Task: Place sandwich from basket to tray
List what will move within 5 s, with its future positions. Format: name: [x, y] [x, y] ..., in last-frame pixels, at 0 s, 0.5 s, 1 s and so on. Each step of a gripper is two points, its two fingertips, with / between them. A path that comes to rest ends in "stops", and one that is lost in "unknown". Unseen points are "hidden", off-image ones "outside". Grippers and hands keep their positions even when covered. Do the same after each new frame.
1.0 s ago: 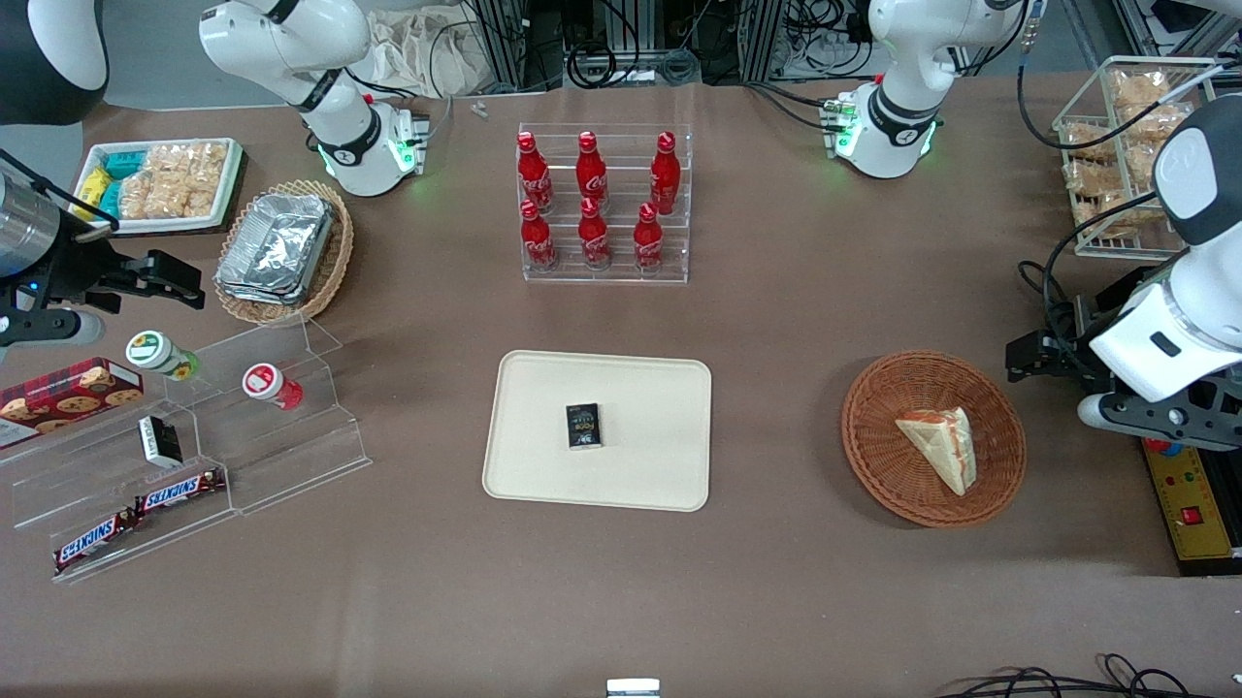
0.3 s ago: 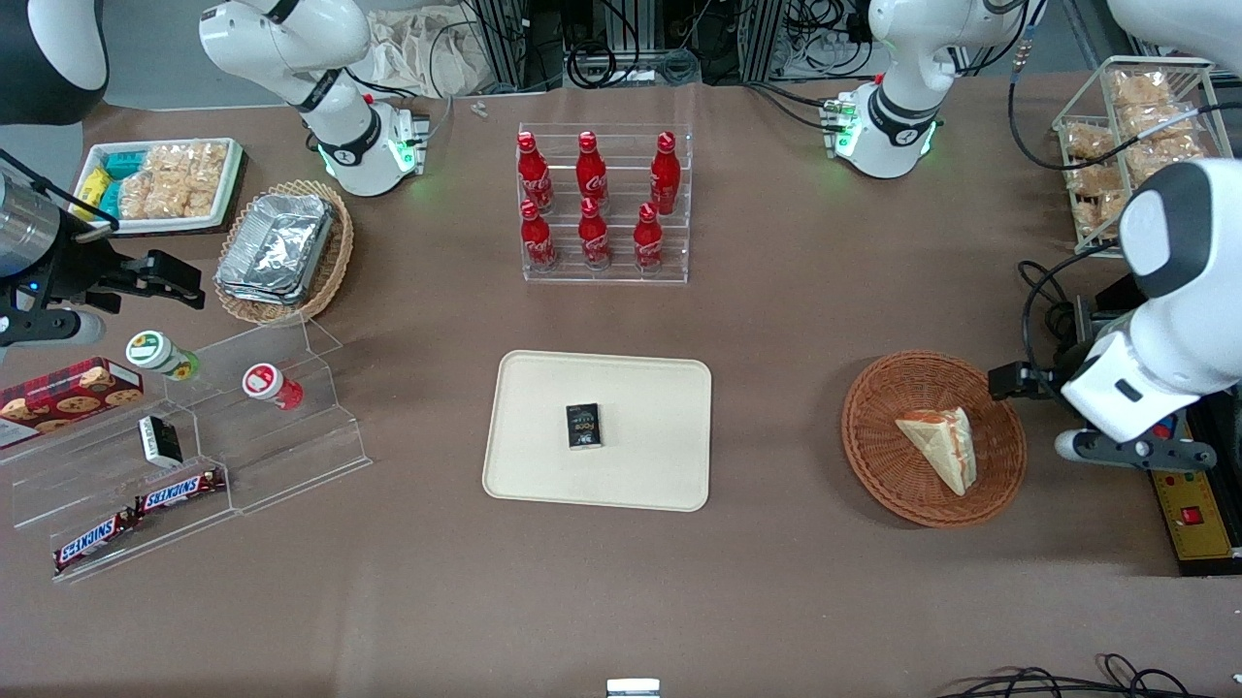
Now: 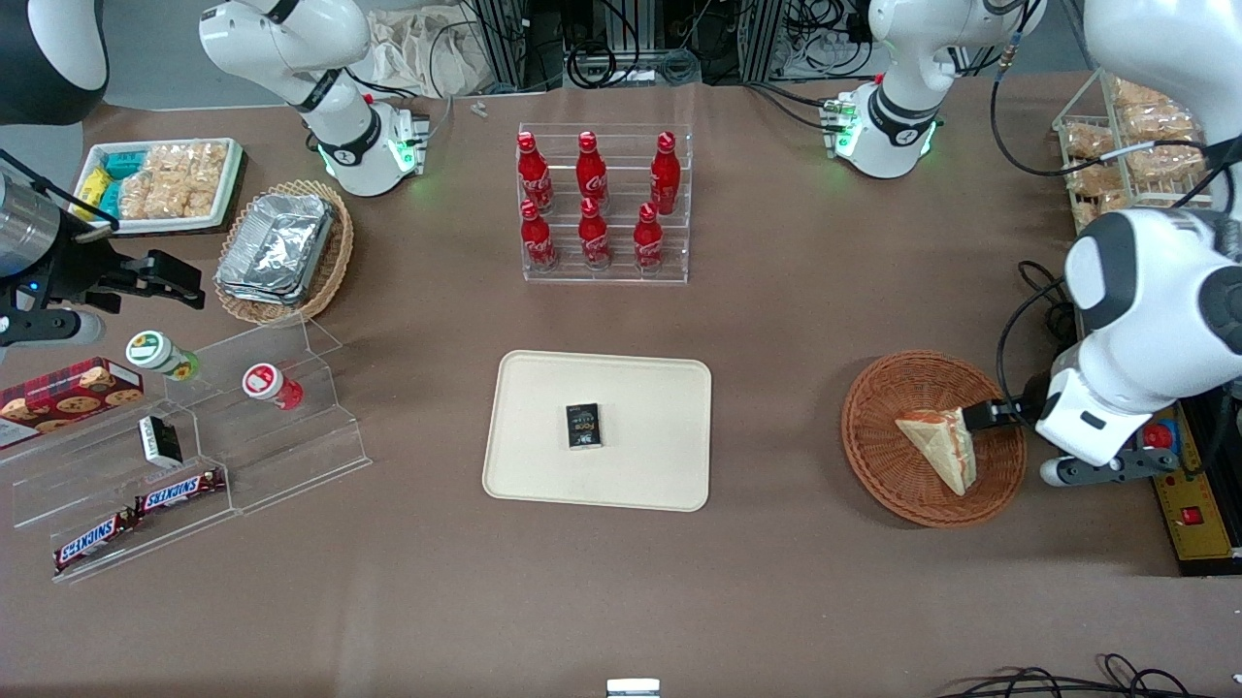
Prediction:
wrapped triangular sandwich: [941, 446] [941, 446] [941, 446] [956, 447] [921, 436] hidden hidden [681, 438] stops
gripper: [975, 438]/[1040, 429] [947, 462]/[992, 433] [934, 458]/[975, 429] [948, 456]/[964, 445] [975, 437]/[987, 430] [760, 409]/[773, 406] [690, 424]/[701, 424] [673, 428]/[689, 428] [659, 440]/[712, 438] [742, 432]/[806, 425] [912, 378]/[982, 376]

